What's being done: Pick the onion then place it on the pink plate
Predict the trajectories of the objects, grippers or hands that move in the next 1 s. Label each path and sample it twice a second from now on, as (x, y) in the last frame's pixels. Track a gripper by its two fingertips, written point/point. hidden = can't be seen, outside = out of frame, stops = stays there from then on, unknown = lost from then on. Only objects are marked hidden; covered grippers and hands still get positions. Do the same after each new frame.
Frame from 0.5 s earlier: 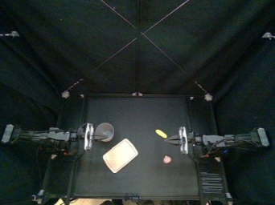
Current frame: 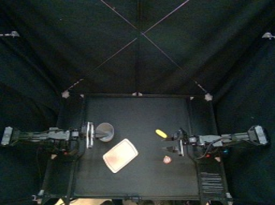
right gripper: (162, 148)/(162, 140) (168, 157)/(168, 147) (171, 161)/(170, 153)

